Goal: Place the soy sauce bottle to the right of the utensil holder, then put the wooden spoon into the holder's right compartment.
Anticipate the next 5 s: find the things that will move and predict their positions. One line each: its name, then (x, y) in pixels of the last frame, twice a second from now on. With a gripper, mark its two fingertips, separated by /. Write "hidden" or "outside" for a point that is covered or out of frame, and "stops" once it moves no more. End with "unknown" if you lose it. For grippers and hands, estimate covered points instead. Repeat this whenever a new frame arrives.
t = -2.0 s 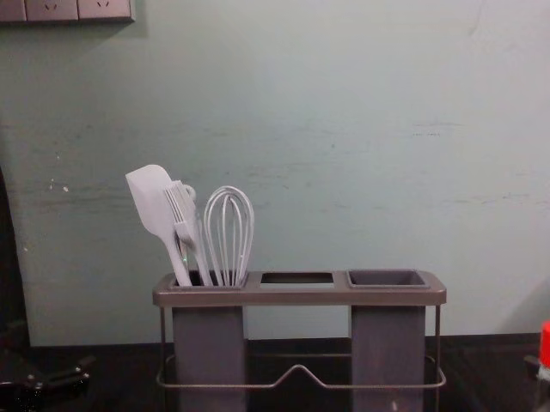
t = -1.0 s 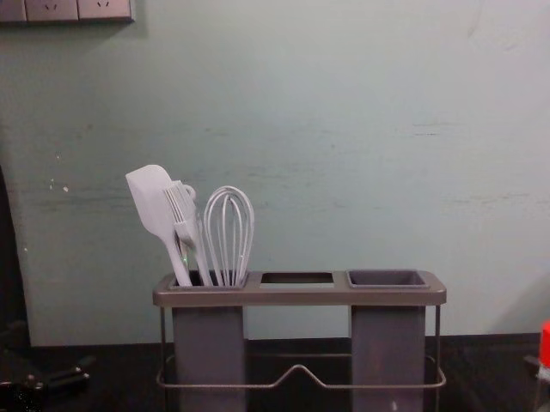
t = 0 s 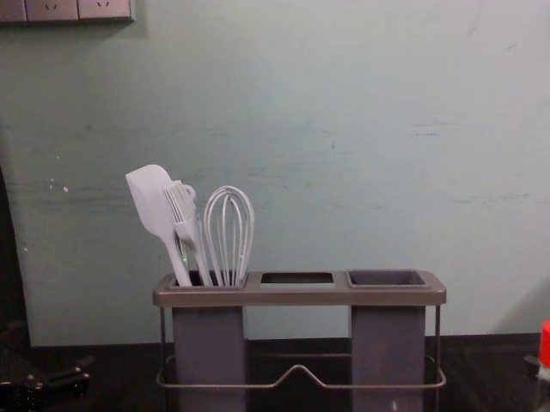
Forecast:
robot's right gripper: (533, 367)/outside (533, 367)/outside (533, 367)/outside (533, 368)/outside outside outside outside (529, 369)/outside (493, 361)/(525, 328) (509, 351)/(525, 333) (504, 336)/(519, 319)

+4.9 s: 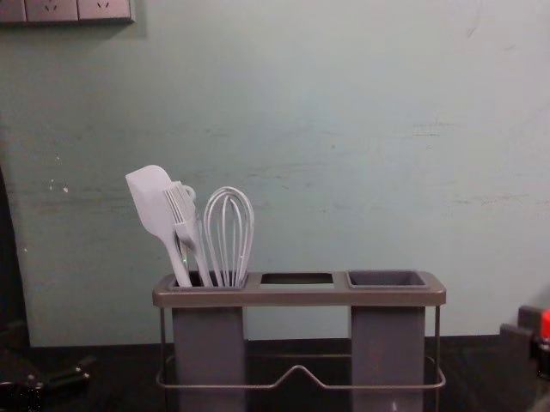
red-capped soy sauce bottle: (546, 376) (517, 344) (488, 337) (495, 338) (506, 339) (508, 339) (491, 340) (483, 347) (478, 349) stops
robot's right gripper: (507, 342)/(522, 325) (472, 268)/(488, 256) (435, 254)/(450, 242) (443, 259)/(459, 247) (464, 265)/(481, 253) (469, 258)/(488, 250) (457, 261)/(475, 255) (445, 270)/(469, 263) (455, 223)/(501, 210) (446, 266)/(493, 238) (406, 374)/(452, 330)

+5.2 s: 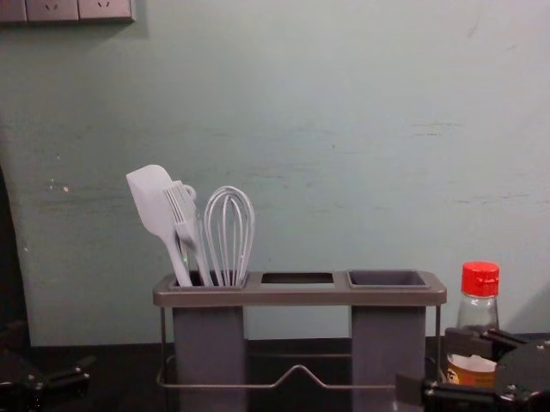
wooden spoon: hidden hidden hidden hidden hidden hidden hidden hidden hidden (417, 403) (441, 358)
robot's right gripper: (400, 387)/(447, 342) (403, 379)/(450, 335) outside/(450, 394) outside outside outside outside outside outside outside (389, 346)/(444, 304)

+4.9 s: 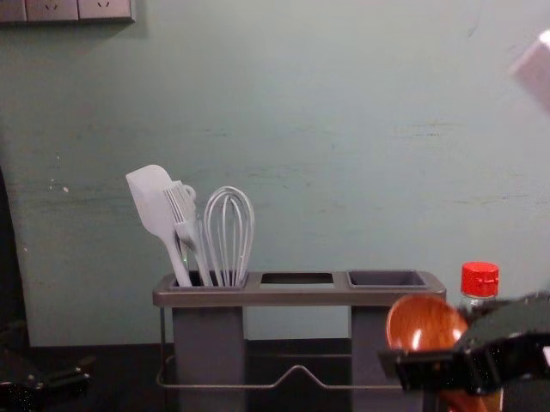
wooden spoon: (440, 371) (445, 307) (454, 289) (456, 288) (430, 237) (400, 181) (383, 170) (367, 159) (358, 181) (361, 230) (363, 250)
robot's right gripper: (390, 369)/(445, 328) (380, 280)/(436, 233) (389, 253)/(449, 208) (390, 252)/(451, 208) (370, 203)/(425, 165) (340, 121)/(390, 86) (321, 86)/(371, 51) (308, 91)/(358, 53) (308, 141)/(357, 101) (317, 208)/(365, 166) (321, 225)/(370, 181)

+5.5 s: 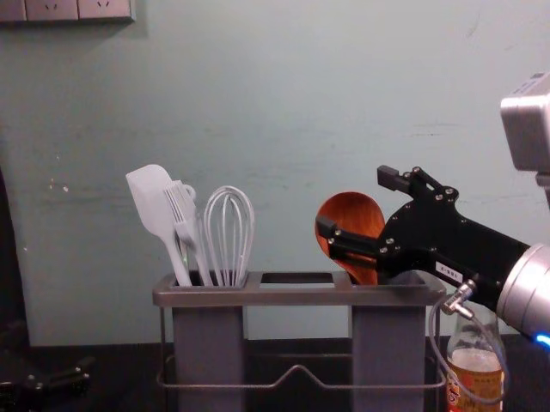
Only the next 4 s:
robot's right gripper: (322, 224)/(380, 176) (325, 201)/(388, 154) (346, 209)/(417, 157) (487, 202)/outside (529, 256)/outside (522, 350)/outside (506, 355)/outside (503, 351)/outside (504, 350)/outside

